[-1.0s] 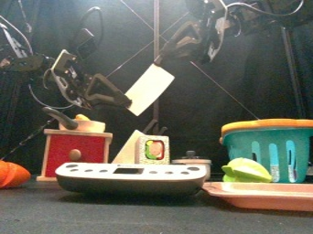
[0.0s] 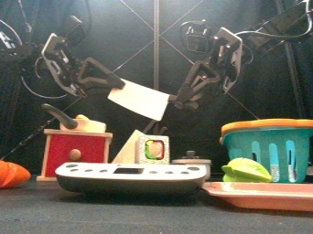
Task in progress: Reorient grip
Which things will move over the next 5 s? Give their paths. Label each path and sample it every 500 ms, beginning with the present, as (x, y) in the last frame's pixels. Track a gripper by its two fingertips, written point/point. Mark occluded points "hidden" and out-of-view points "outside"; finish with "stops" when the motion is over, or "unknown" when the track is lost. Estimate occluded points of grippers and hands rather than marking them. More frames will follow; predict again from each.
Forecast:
left gripper: (124, 85)/(122, 87) (120, 88)/(118, 91) (119, 90)/(117, 93) (119, 95)/(117, 97) (119, 96)/(117, 99) (119, 96)/(117, 99) (119, 96)/(117, 99) (119, 96)/(117, 99) (119, 95)/(117, 98) (120, 92)/(118, 94) (121, 91)/(119, 93)
right gripper: (176, 104)/(178, 105) (173, 94)/(175, 95) (173, 91)/(175, 92) (174, 75)/(176, 88) (172, 66)/(177, 87) (167, 64)/(178, 89) (170, 59)/(182, 84) (183, 61)/(198, 82) (195, 67)/(197, 85) (191, 72)/(189, 88) (186, 86)/(185, 97)

